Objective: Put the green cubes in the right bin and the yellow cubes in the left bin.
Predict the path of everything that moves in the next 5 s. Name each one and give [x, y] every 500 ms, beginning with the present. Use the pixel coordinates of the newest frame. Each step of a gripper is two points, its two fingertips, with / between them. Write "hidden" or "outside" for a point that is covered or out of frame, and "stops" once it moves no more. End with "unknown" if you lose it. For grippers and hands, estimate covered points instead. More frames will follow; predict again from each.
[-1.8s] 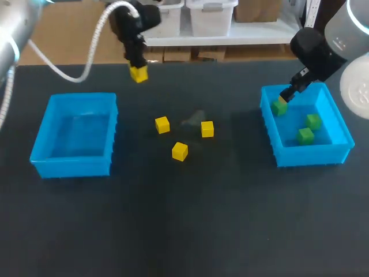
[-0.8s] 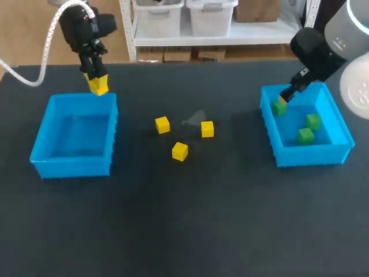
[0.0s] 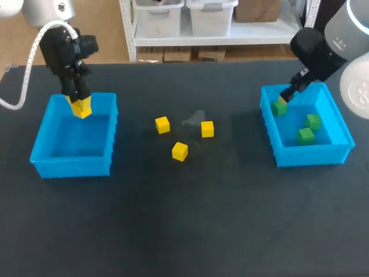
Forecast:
yellow cube: [81, 109] [81, 123] [80, 131] stops
robot's left gripper: [76, 106]/[84, 108] [70, 112]/[80, 115] [74, 83]/[95, 92] [86, 56]/[103, 70] [115, 36]/[126, 50] [139, 35]/[144, 50] [156, 45]/[159, 62] [172, 56]/[172, 75] [186, 72]/[185, 91] [194, 84]/[192, 102] [201, 91]/[196, 108]

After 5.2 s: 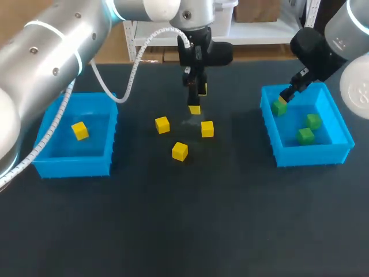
yellow cube: [208, 129] [208, 129] [208, 129] [208, 129] [208, 129] [208, 129] [208, 129] [206, 130] [198, 120] [178, 108] [143, 115]
robot's left gripper: [202, 95]/[196, 113] [197, 91]/[193, 108] [191, 85]/[188, 103] [193, 87]/[190, 105] [208, 107]/[204, 124] [210, 118]/[206, 134] [210, 123]/[206, 139] [207, 126]/[206, 133] [203, 123]/[202, 129] [175, 102]/[176, 106] [138, 113]/[140, 115]

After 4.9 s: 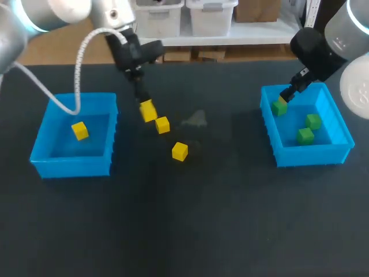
yellow cube: [149, 113] [119, 123] [102, 123] [92, 124] [93, 130] [93, 135] [93, 138] stops
robot's left gripper: [145, 109]/[147, 112] [114, 118]/[118, 121] [89, 121]/[97, 124] [84, 116]/[93, 120] [83, 111]/[107, 124] [107, 101]/[125, 120] [134, 94]/[147, 114] [151, 102]/[160, 120] [161, 112]/[168, 129] [160, 115]/[166, 132] [157, 115]/[166, 132]

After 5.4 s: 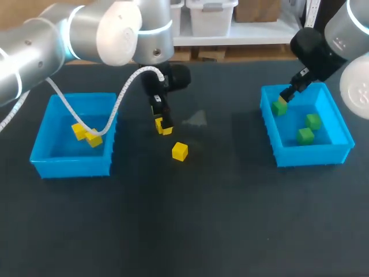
yellow cube: [163, 125] [161, 119] [159, 112] [141, 110] [118, 109] [100, 115] [93, 138] [93, 151] stops
robot's left gripper: [157, 115]/[166, 133] [158, 121]/[161, 127] [157, 111]/[161, 116] [138, 103]/[143, 108] [111, 104]/[119, 109] [88, 116]/[97, 119] [82, 115]/[103, 124] [105, 96]/[124, 117] [135, 97]/[147, 117] [162, 110]/[171, 128] [175, 122]/[180, 139]

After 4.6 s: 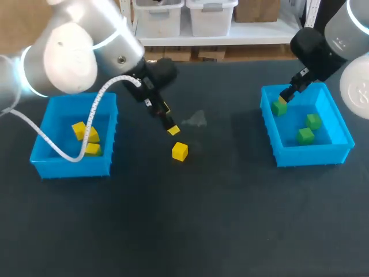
yellow cube: [180, 152] [180, 152] [180, 152] [180, 152] [180, 152] [180, 152] [180, 152] [180, 152] [179, 146] [178, 138] [173, 128]
robot's left gripper: [166, 113]/[174, 131] [176, 122]/[181, 139] [177, 127]/[178, 143] [180, 131]/[179, 148] [184, 136]/[180, 152] [182, 140]/[177, 157] [181, 143]/[178, 161] [177, 144]/[177, 164] [177, 147]/[177, 162] [179, 150]/[180, 157] [167, 126]/[171, 133]

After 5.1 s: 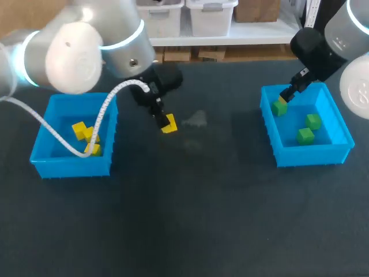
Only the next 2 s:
yellow cube: [168, 123] [145, 119] [119, 114] [105, 111] [100, 115]
robot's left gripper: [162, 122]/[166, 130] [136, 120]/[143, 127] [110, 118]/[120, 122] [95, 115]/[105, 118] [90, 118]/[100, 120]

